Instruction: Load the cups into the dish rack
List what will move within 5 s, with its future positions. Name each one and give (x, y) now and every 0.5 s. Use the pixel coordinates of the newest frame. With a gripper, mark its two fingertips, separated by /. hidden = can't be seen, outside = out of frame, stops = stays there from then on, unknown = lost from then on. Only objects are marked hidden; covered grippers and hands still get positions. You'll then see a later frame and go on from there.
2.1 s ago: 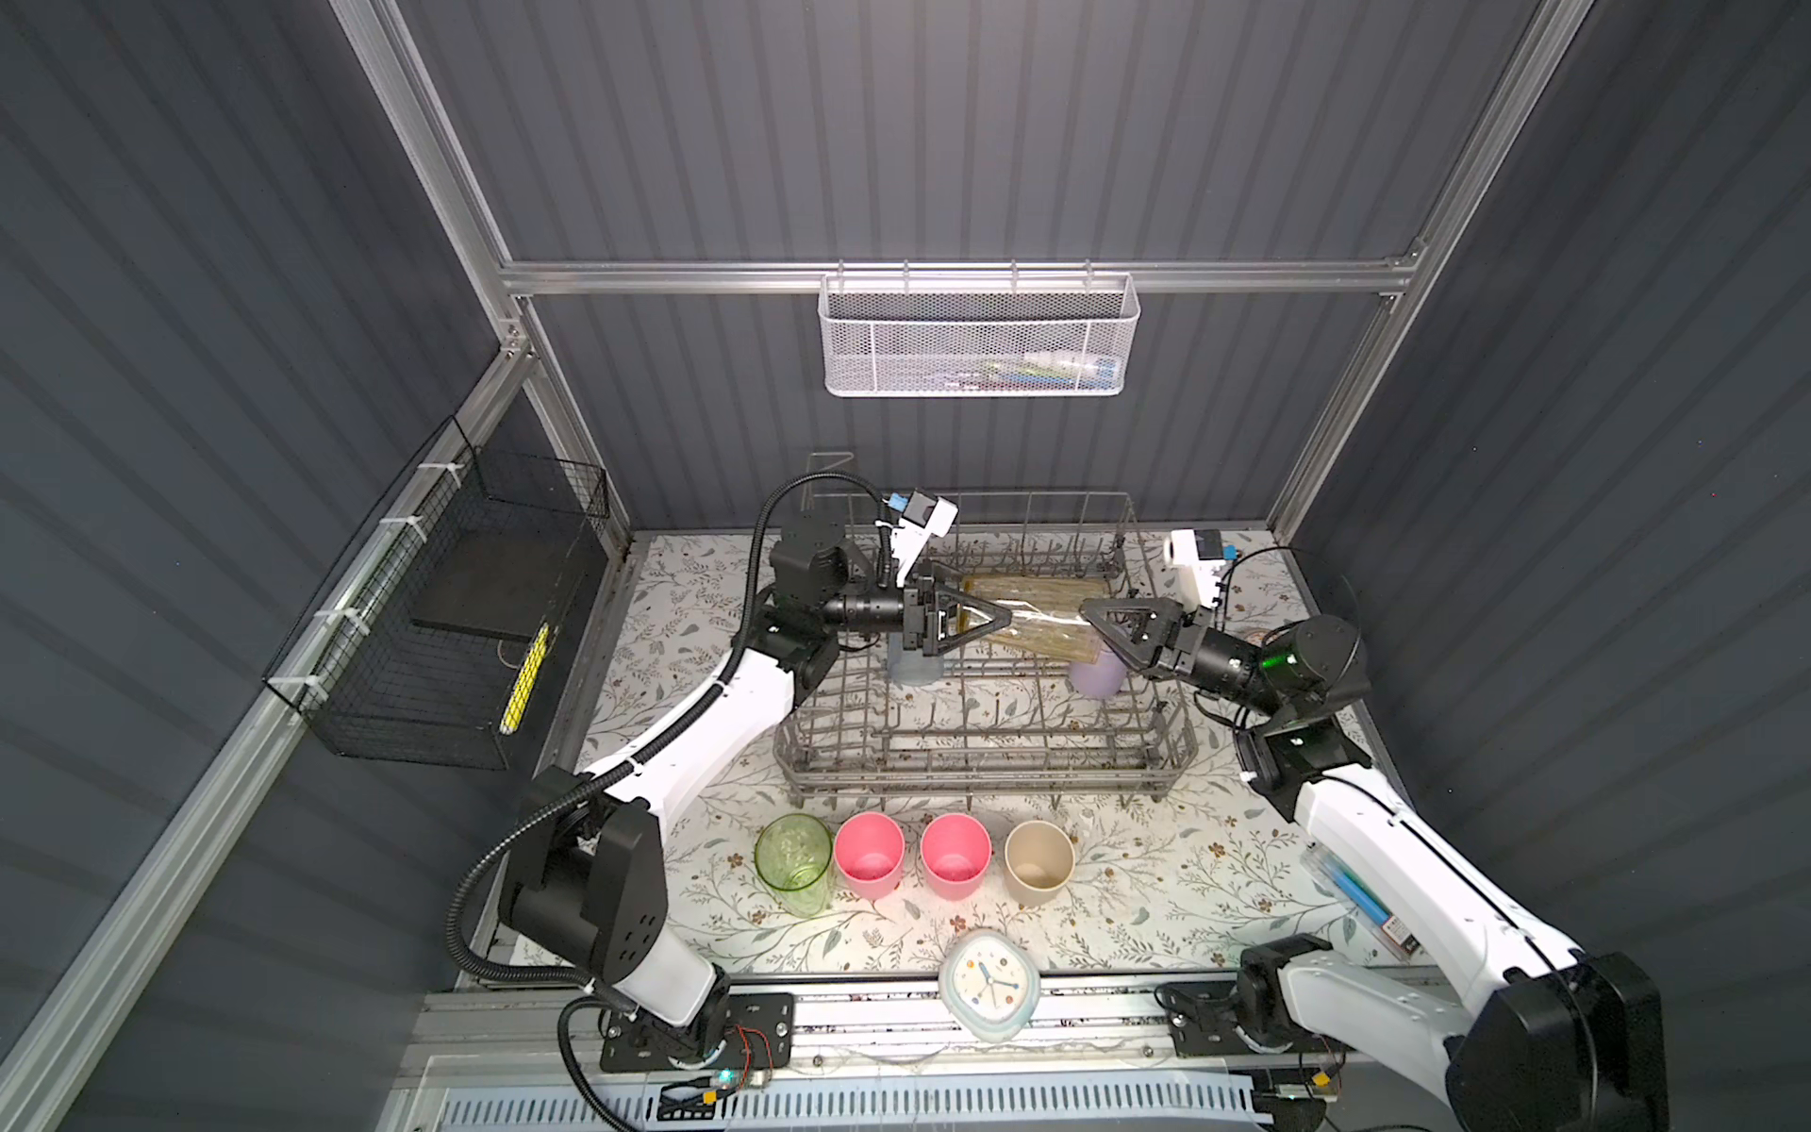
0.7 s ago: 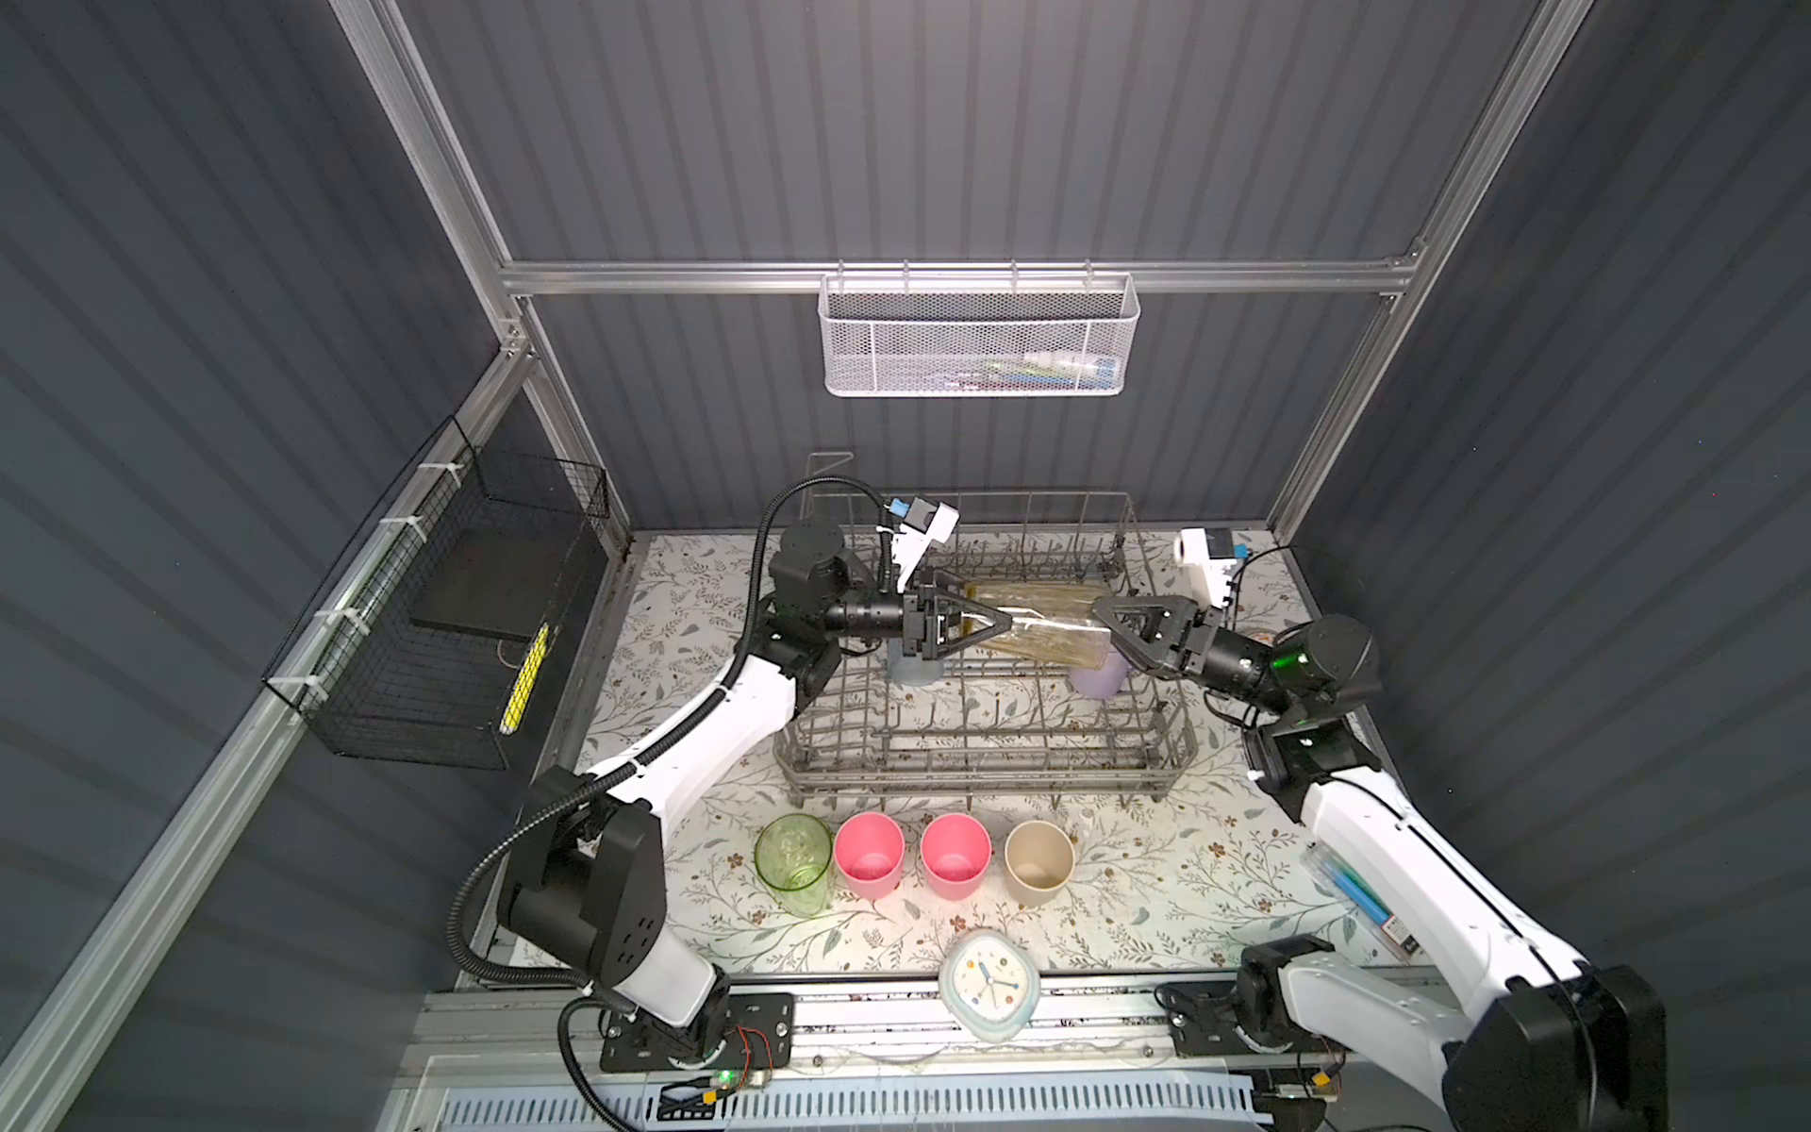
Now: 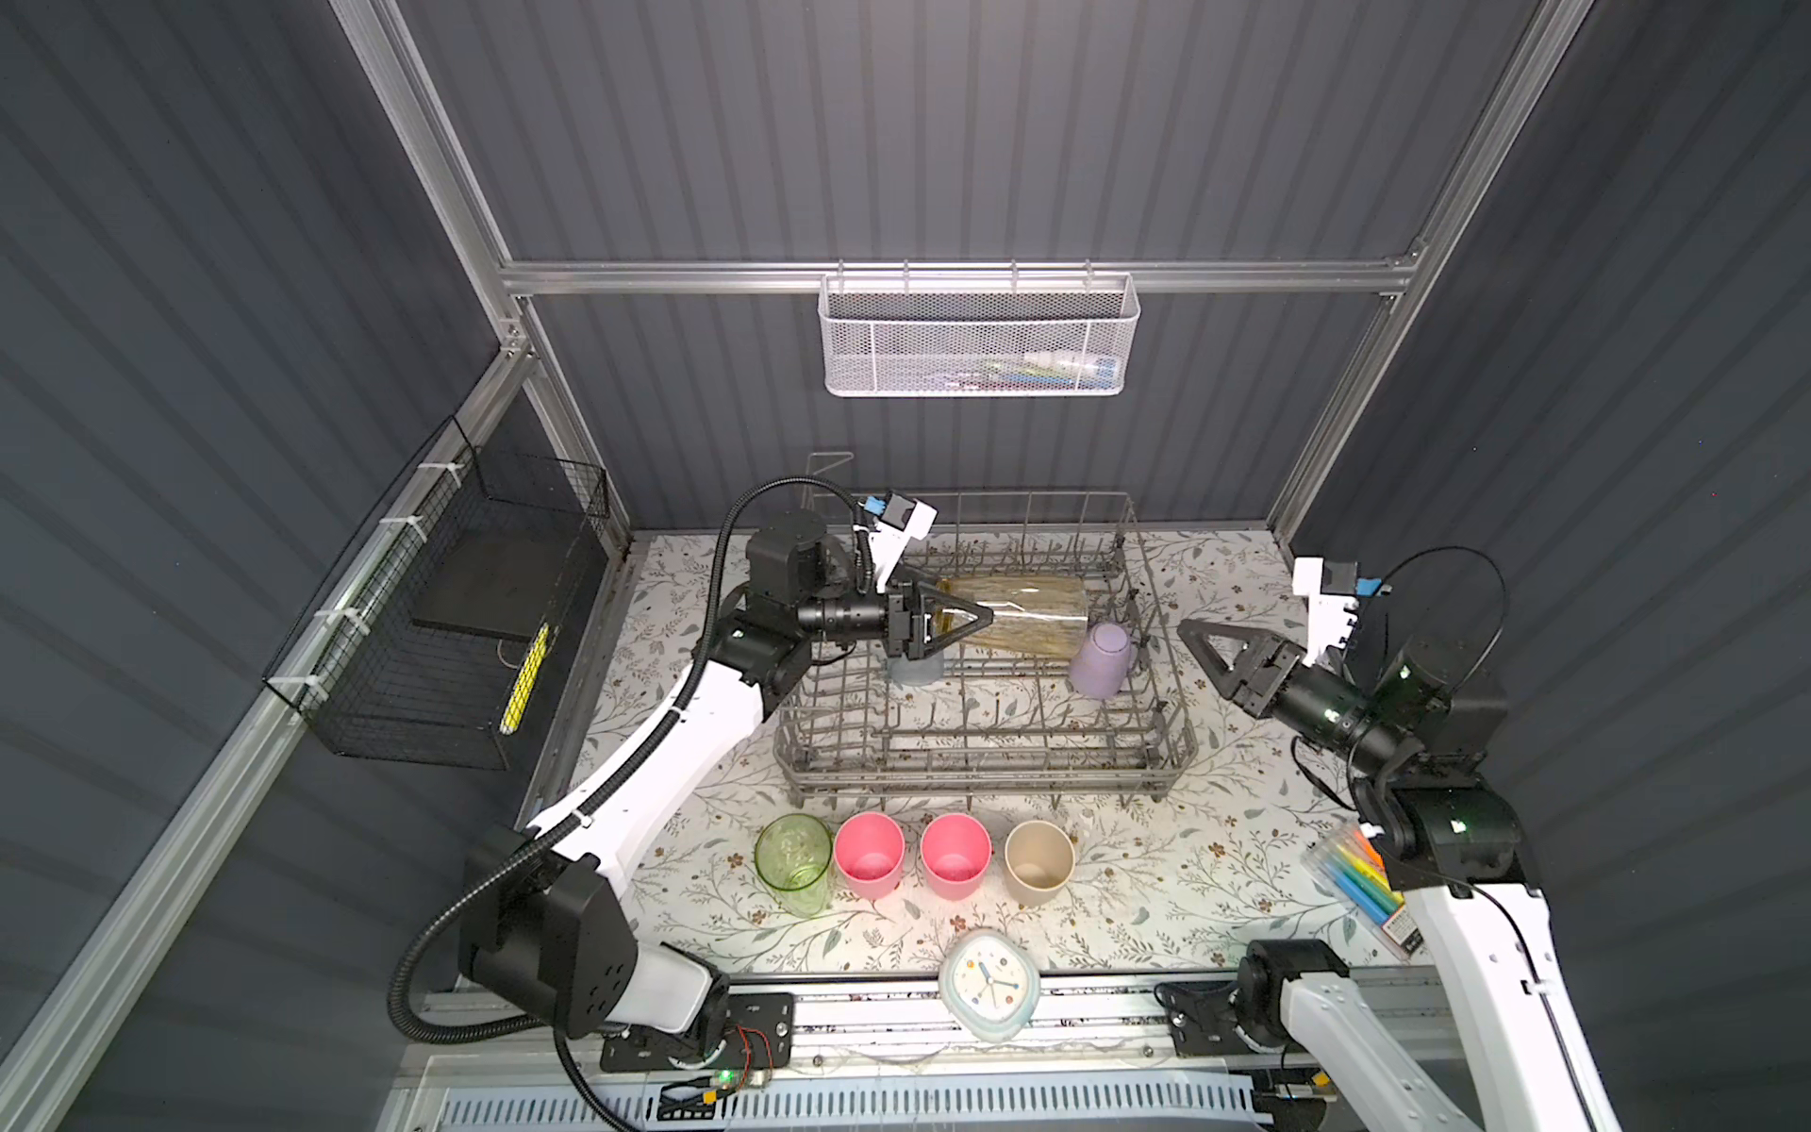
translucent yellow cup: (1013, 614) (959, 611) (908, 657) (900, 682) (902, 693) (905, 698) (908, 705) stops
robot's left gripper: (974, 596)/(990, 615) (909, 596)/(946, 614) (856, 638)/(901, 653) (849, 656)/(894, 671) (858, 667)/(902, 681) (867, 666)/(910, 681) (876, 669)/(919, 685) (883, 675)/(925, 694) (888, 676)/(930, 700) stops
robot's right gripper: (1180, 625)/(1191, 628) (1179, 643)/(1193, 647) (1174, 648)/(1189, 653) (1171, 649)/(1186, 654) (1168, 651)/(1182, 656) stops

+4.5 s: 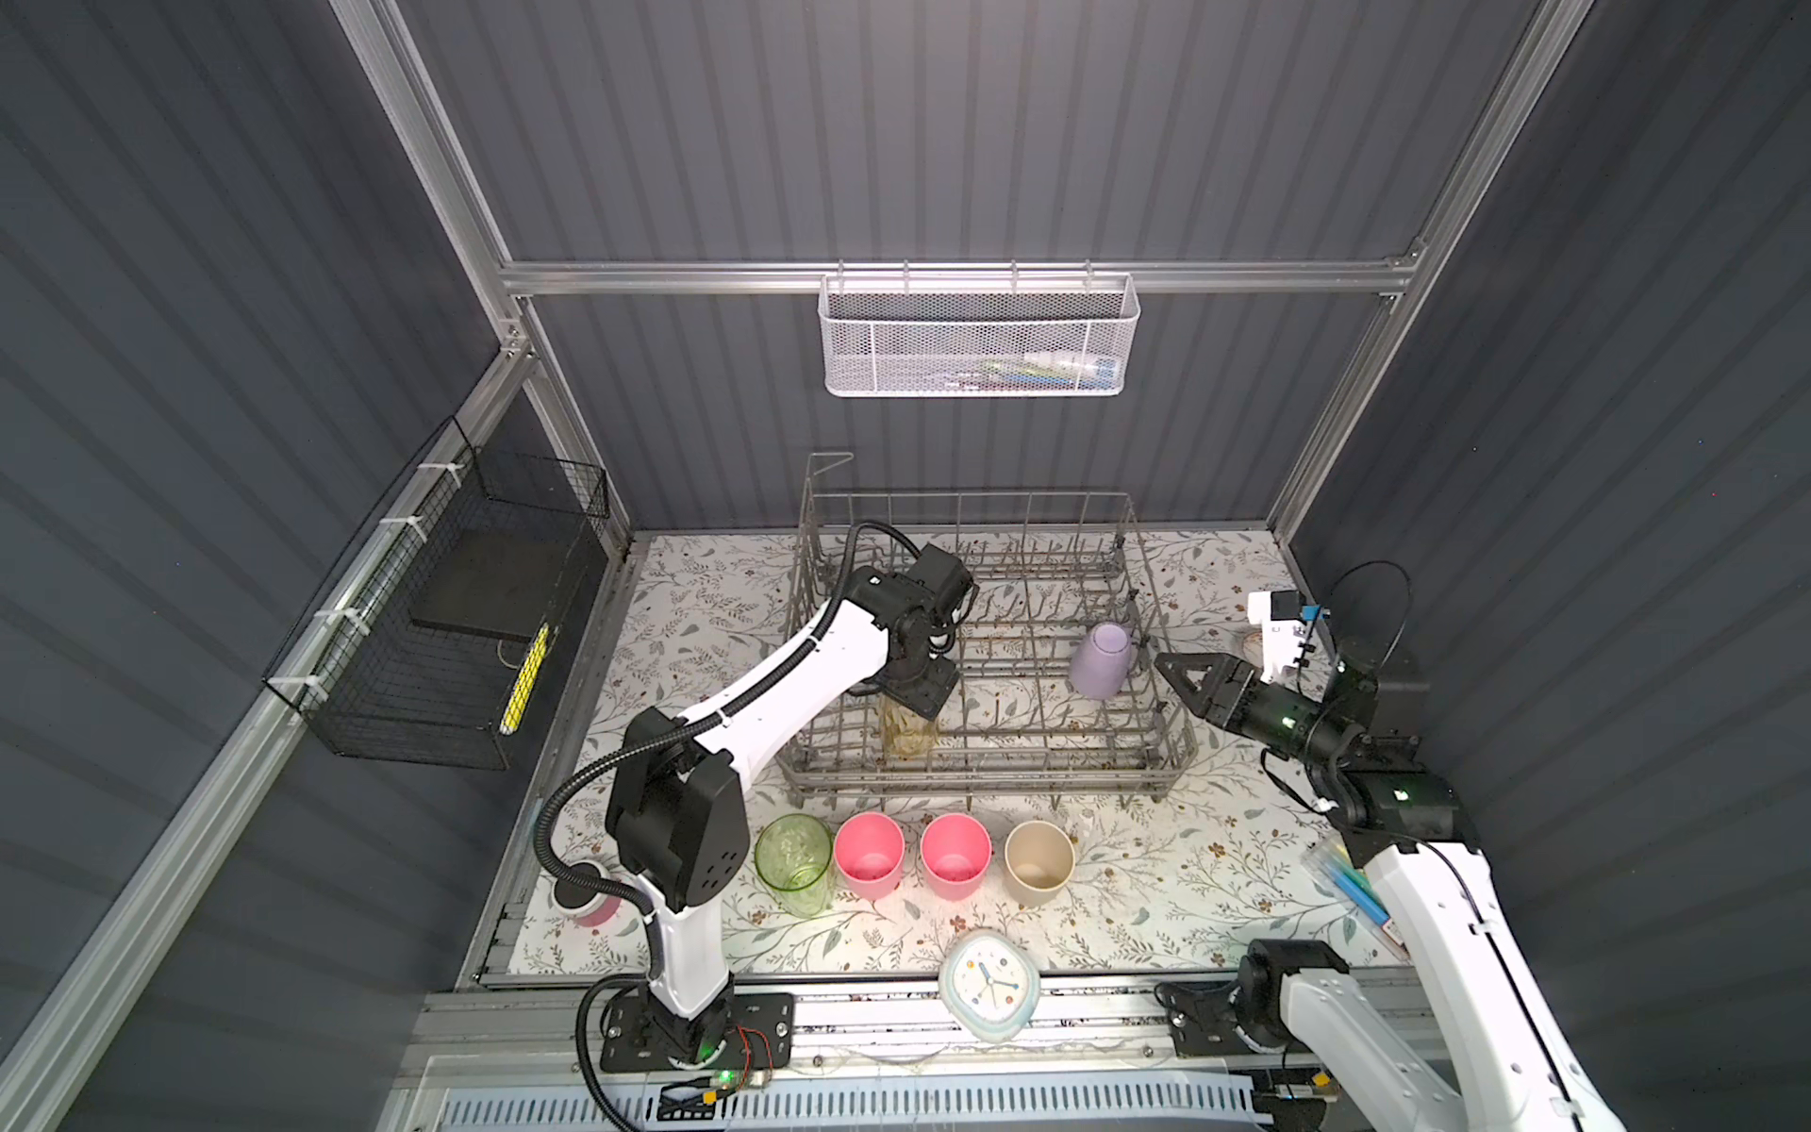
beige cup: (1038, 860) (1038, 860) (1038, 860) (1038, 860) hidden hidden hidden hidden hidden hidden (1057, 761)
robot's left gripper: (890, 679)/(932, 704) (881, 676)/(937, 708) (868, 596)/(938, 627) (863, 566)/(941, 594) (844, 570)/(925, 590) (811, 571)/(893, 585) (811, 579)/(892, 592) (816, 582)/(896, 596) (816, 585)/(896, 599) (821, 587)/(899, 601) (848, 587)/(923, 604)
robot's right gripper: (1158, 659)/(1173, 665) (1158, 659)/(1172, 665) (1159, 667)/(1175, 670) (1081, 763)/(1100, 742) (945, 818)/(962, 784) (941, 845)/(956, 809) (998, 894)/(1016, 862) (1011, 899)/(1029, 874) (1024, 890)/(1027, 886) (1042, 844)/(1043, 842) (1066, 787)/(1067, 785)

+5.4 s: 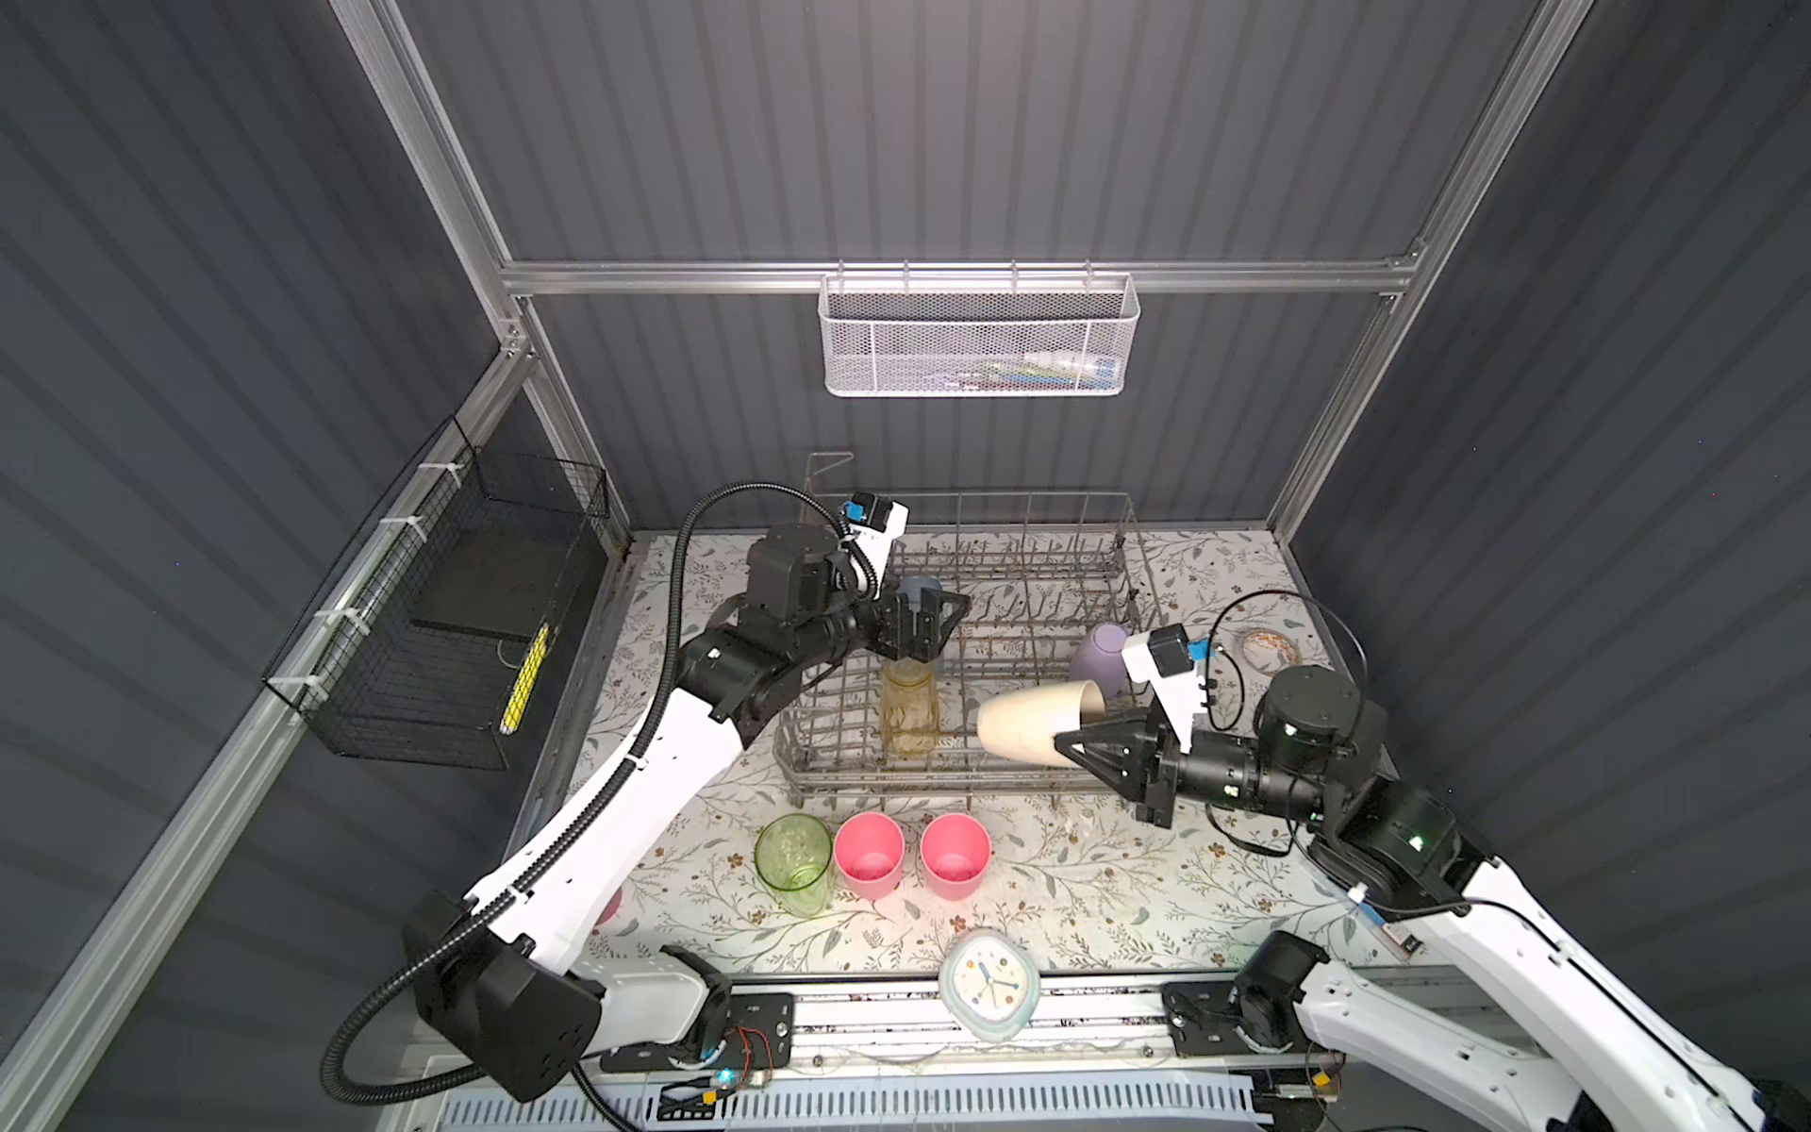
beige cup: (1038, 722) (1006, 692) (1001, 661) (996, 642) (996, 638) (998, 639) (999, 640) (994, 612) (999, 600) hidden hidden
robot's left gripper: (901, 580)/(965, 600) (973, 585)/(1007, 616) (991, 605)/(1010, 641) (993, 615)/(1009, 646) (995, 622)/(1008, 650) (996, 623)/(1008, 649) (995, 623)/(1008, 649) (978, 598)/(1005, 620) (967, 575)/(1010, 593) (967, 598)/(1010, 619) (972, 609)/(1015, 631)
robot's right gripper: (1056, 739)/(1057, 737) (1036, 700)/(1035, 698) (1035, 664)/(1034, 663) (1031, 645)/(1030, 644) (1033, 641)/(1032, 640) (1033, 642)/(1030, 640) (1071, 652)/(1065, 643) (1144, 647)/(1159, 643) (1164, 673)/(1189, 673) (1167, 687)/(1193, 687) (1165, 691)/(1192, 692)

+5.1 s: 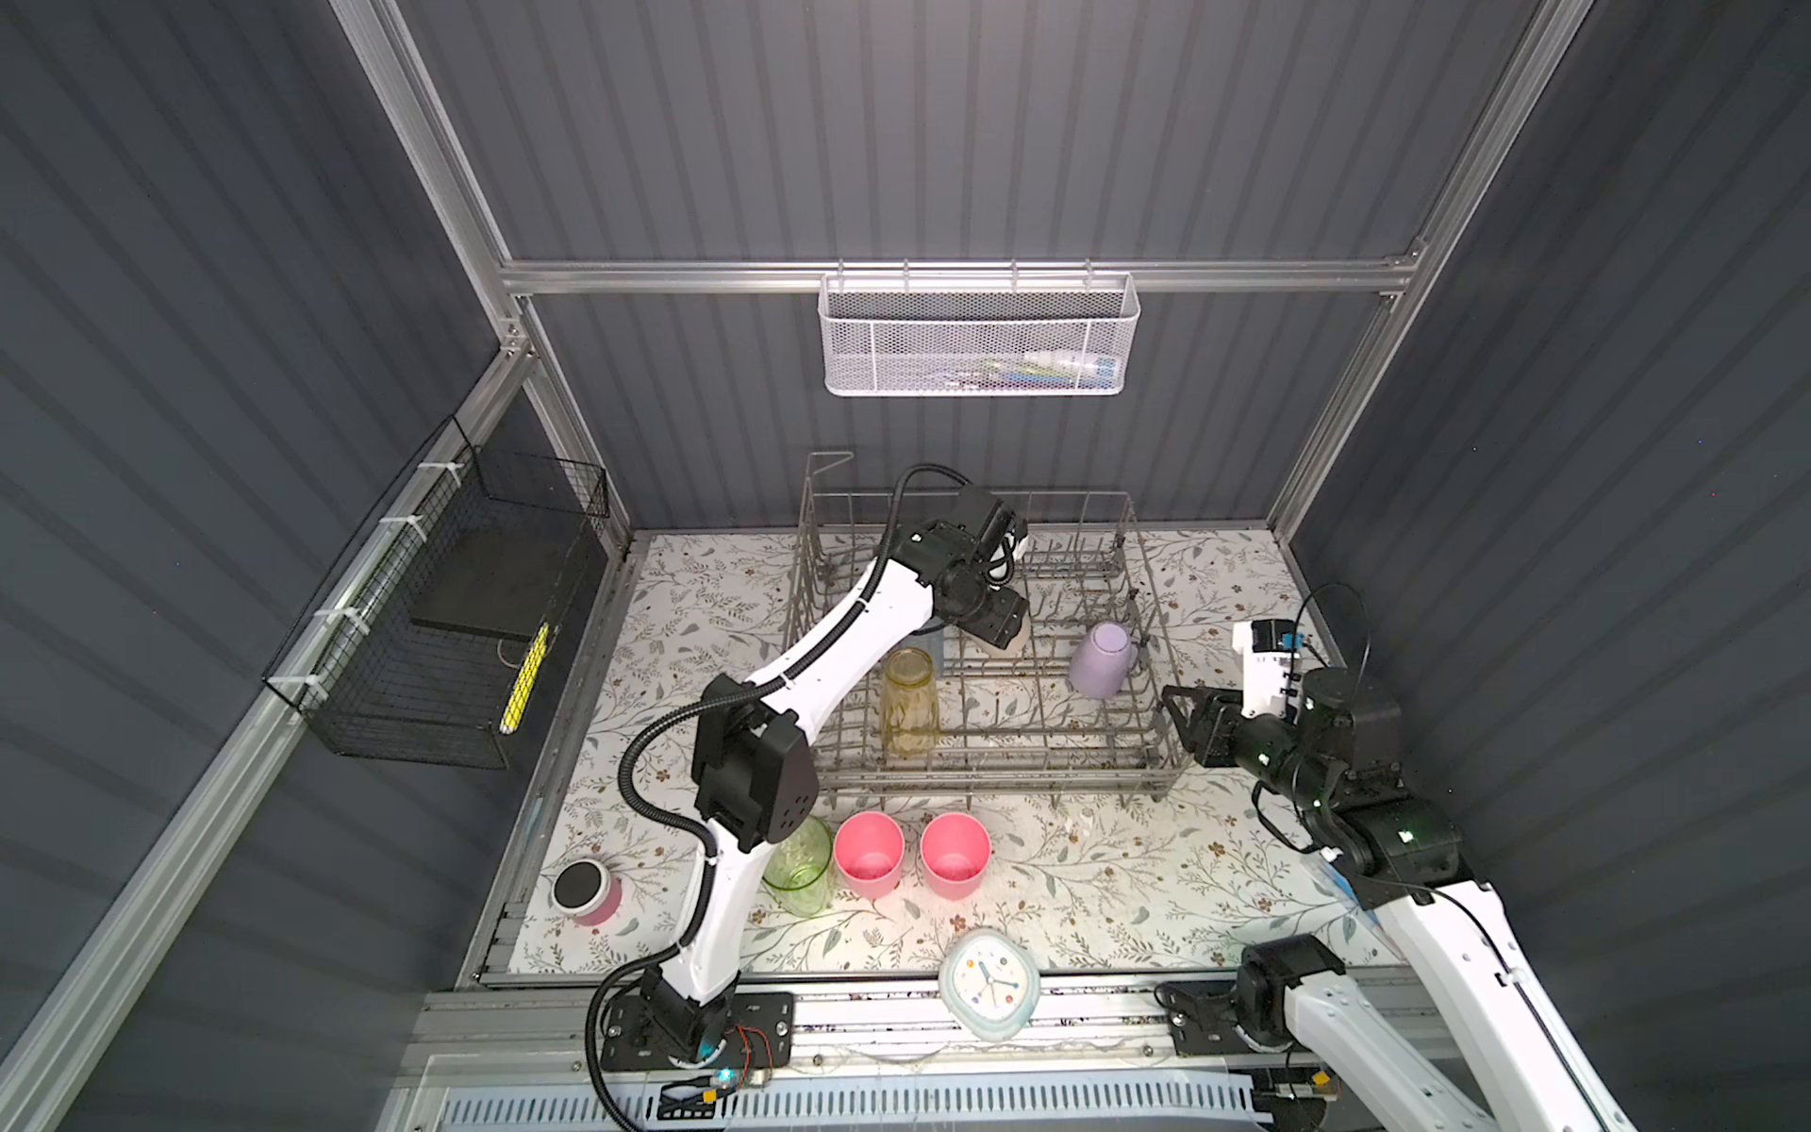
robot's left gripper: (974, 609)/(1016, 631) (979, 618)/(1020, 641) (980, 625)/(1019, 651) (981, 624)/(1020, 653) (973, 624)/(1017, 658) (977, 580)/(1029, 615) (949, 547)/(1011, 579) (907, 539)/(975, 563) (895, 541)/(964, 564) stops
robot's right gripper: (1165, 691)/(1192, 692) (1166, 693)/(1193, 694) (1163, 695)/(1189, 696) (1157, 693)/(1183, 695) (1155, 691)/(1180, 693) (1141, 697)/(1166, 694) (1045, 771)/(1066, 744) (987, 873)/(999, 835) (956, 889)/(965, 851) (945, 901)/(952, 863) (944, 899)/(948, 872)

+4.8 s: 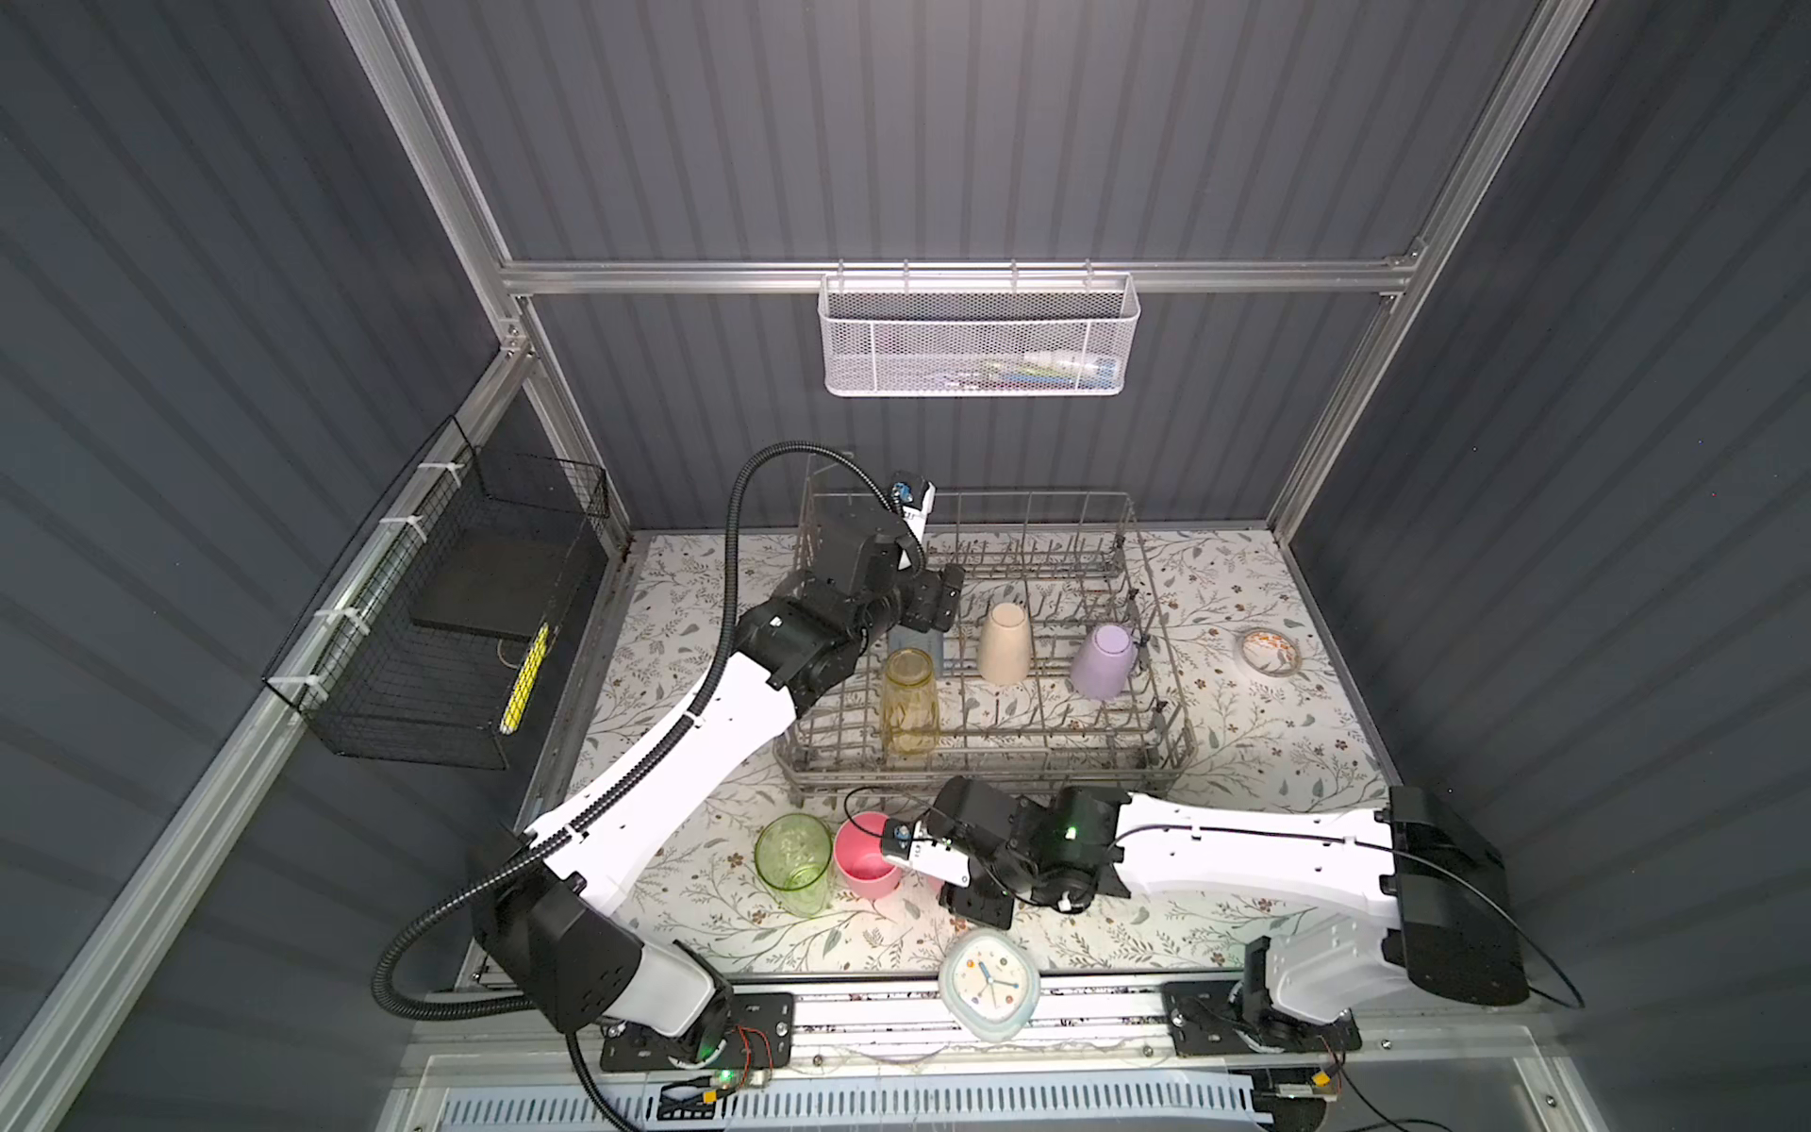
pink cup: hidden hidden (982, 784) (1007, 753) (1035, 710) (1052, 675) (1057, 660) (1055, 650) (1052, 642) stops
robot's left gripper: (885, 546)/(954, 569) (880, 550)/(949, 571) (882, 551)/(950, 573) (889, 554)/(956, 575) (937, 572)/(997, 596) (995, 590)/(1035, 623) (1026, 622)/(1051, 658) stops
robot's right gripper: (944, 899)/(950, 865) (943, 889)/(945, 879) (960, 852)/(960, 849) (1027, 773)/(1028, 768) (1061, 719)/(1061, 716) (1083, 679)/(1082, 678) (1089, 656)/(1088, 655) (1085, 645)/(1083, 645) (1087, 644)/(1085, 644) (1089, 646)/(1084, 643) (1119, 646)/(1110, 642)

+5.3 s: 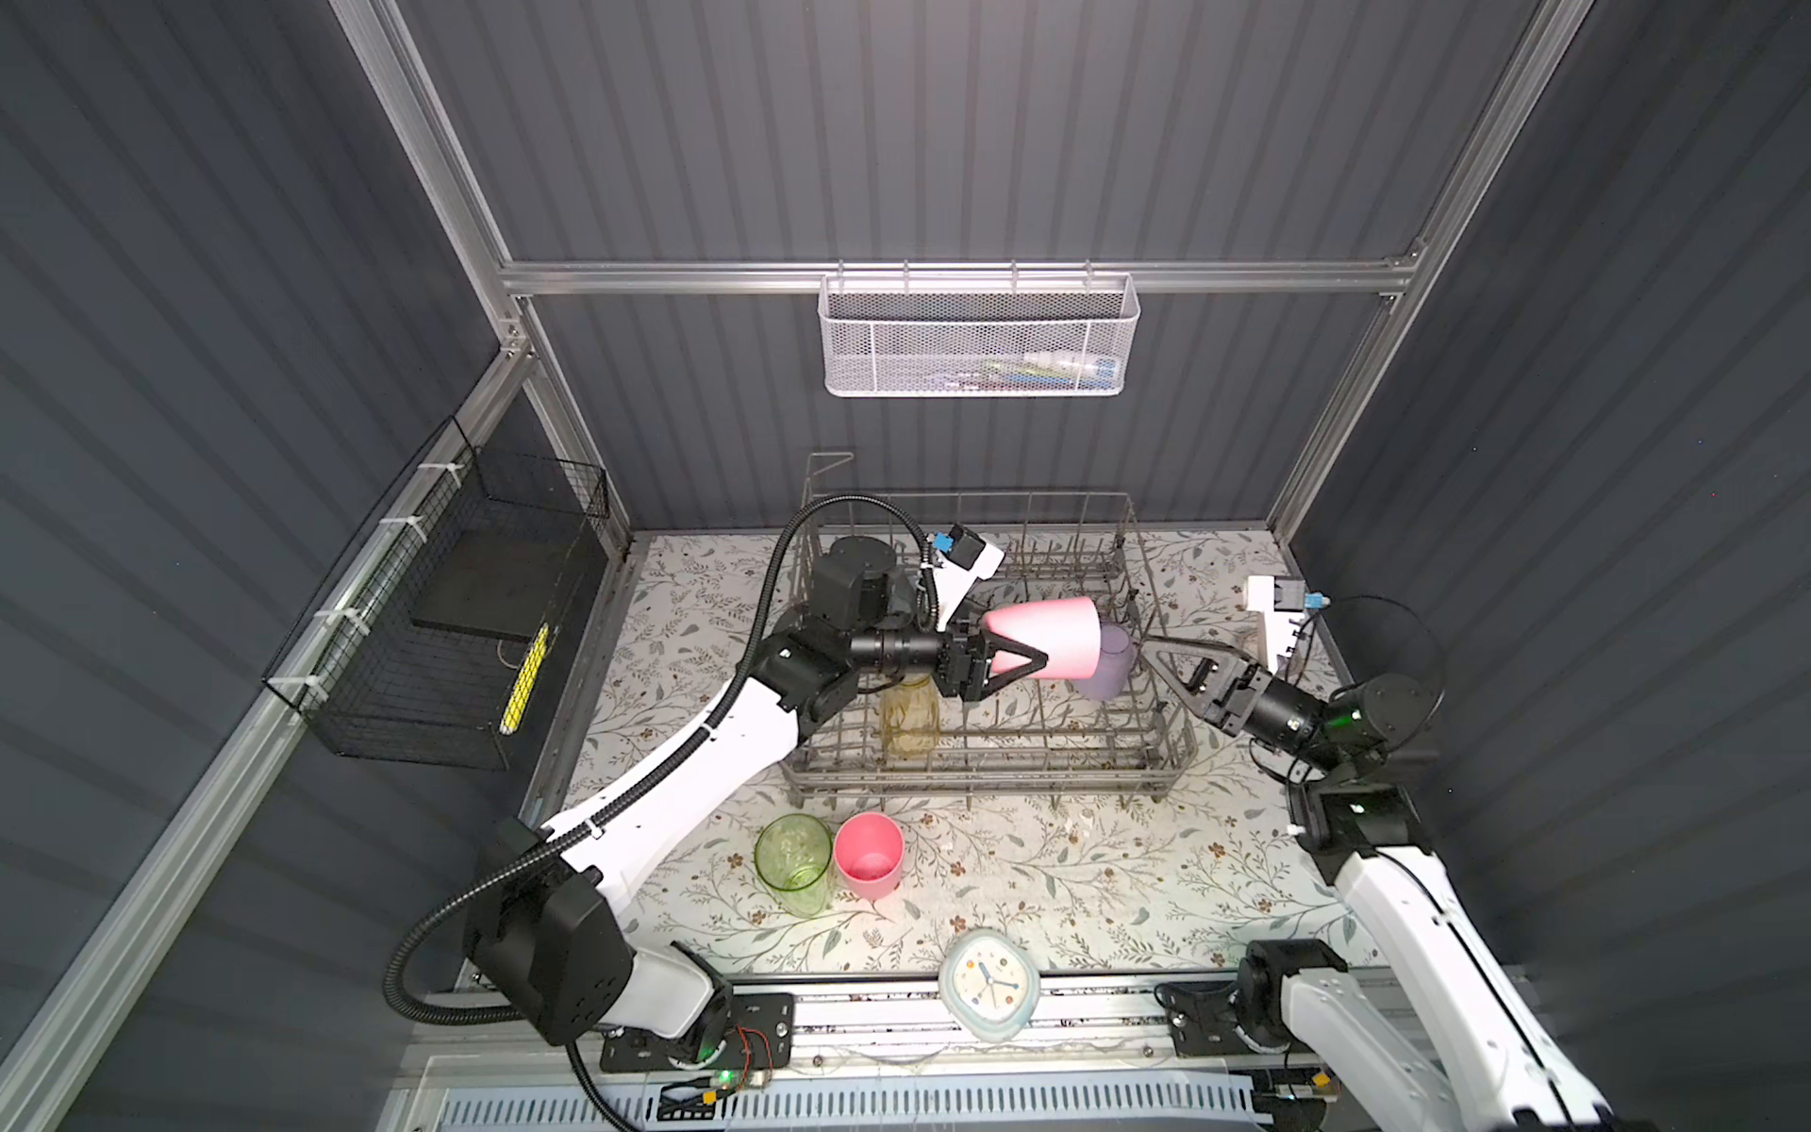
pink cup: (1041, 637) (1010, 614) (999, 657) (1001, 673) (1003, 689) (1007, 700) stops
robot's left gripper: (1020, 629)/(1044, 658) (979, 607)/(1016, 637) (965, 646)/(1004, 676) (967, 667)/(1003, 698) (975, 680)/(1010, 712) (976, 681)/(1011, 714) (980, 681)/(1015, 715) (987, 680)/(1020, 717) (991, 679)/(1022, 725) (986, 669)/(1022, 725) (976, 601)/(1029, 656)
robot's right gripper: (1143, 645)/(1142, 642) (1180, 665)/(1197, 668) (1185, 671)/(1204, 675) (1183, 674)/(1202, 678) (1180, 678)/(1199, 683) (1180, 680)/(1199, 685) (1178, 681)/(1197, 686) (1177, 677)/(1196, 682) (1176, 680)/(1195, 685) (1169, 683)/(1188, 687) (1128, 694)/(1148, 689)

